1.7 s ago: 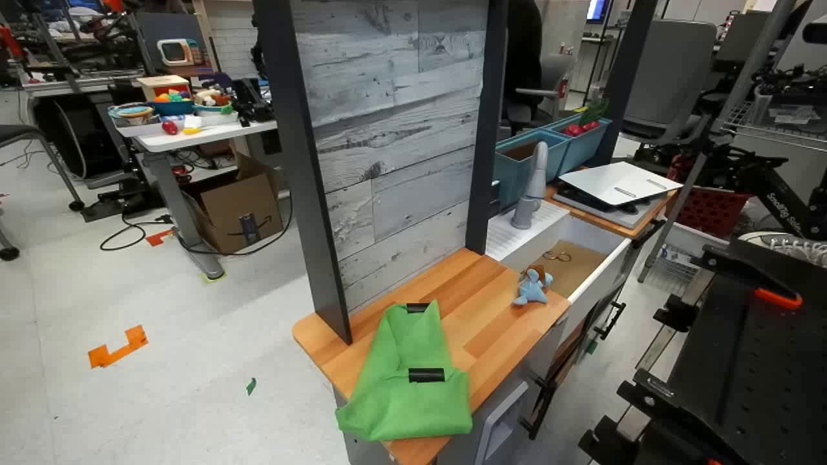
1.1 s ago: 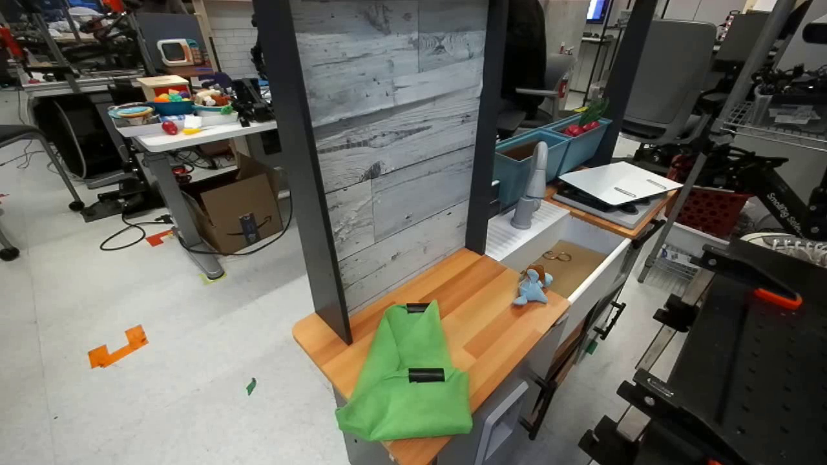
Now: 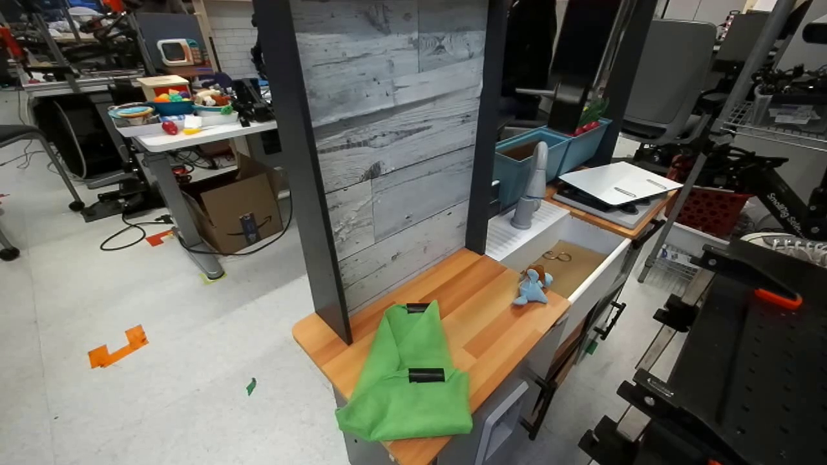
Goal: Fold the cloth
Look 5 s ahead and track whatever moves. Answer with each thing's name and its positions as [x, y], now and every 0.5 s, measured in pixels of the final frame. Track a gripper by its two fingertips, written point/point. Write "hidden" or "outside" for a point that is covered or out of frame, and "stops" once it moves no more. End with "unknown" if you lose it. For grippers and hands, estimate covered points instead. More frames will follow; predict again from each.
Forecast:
green cloth: [408, 380] [408, 380] [408, 380] [408, 380] [408, 380] [408, 380] [411, 375] [418, 362] [430, 349] [439, 346] [434, 355]
gripper: [583, 84]/[562, 122] [525, 201]/[508, 241] [504, 239]/[486, 275] [504, 244]/[487, 281] [482, 273]/[464, 310] [462, 290]/[436, 323] [452, 307]/[433, 326] [446, 311]/[442, 314] [460, 288]/[457, 291] [461, 284]/[457, 288] [433, 335]/[430, 341]

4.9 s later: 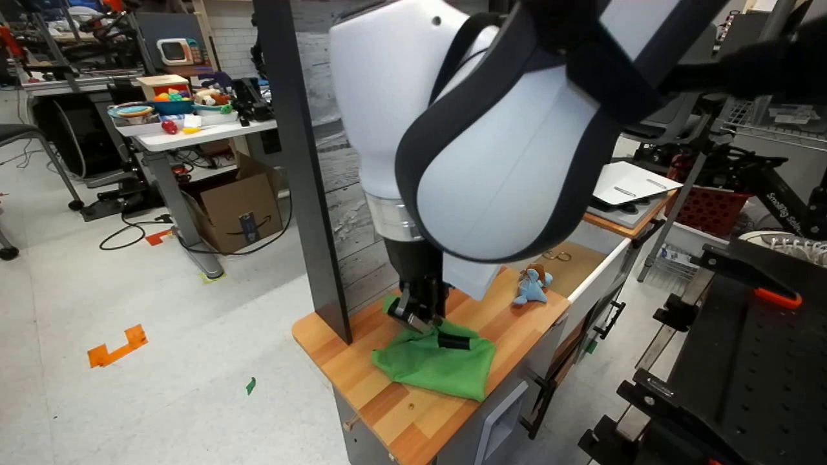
gripper: [438, 317]/[435, 322] [436, 365]/[433, 373] [445, 343]/[430, 380] [480, 316]/[458, 369] [570, 266]/[542, 310] [617, 207]/[575, 228] [616, 184]/[569, 191] [605, 180]/[558, 179] [597, 167]/[550, 161] [574, 163]/[530, 156] [555, 177]/[526, 172]

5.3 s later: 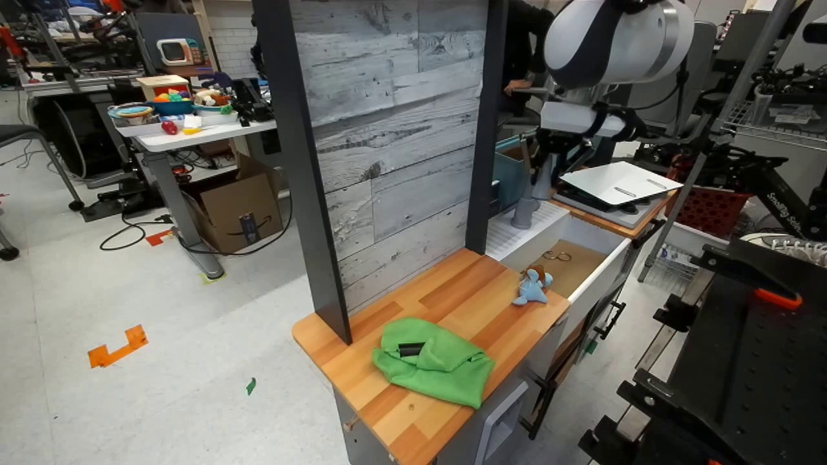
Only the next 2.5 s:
gripper: [551, 185]/[534, 183] [559, 184]/[544, 186] [569, 182]/[557, 186] [572, 180]/[564, 185] [613, 203]/[602, 217] [631, 216]/[612, 241]

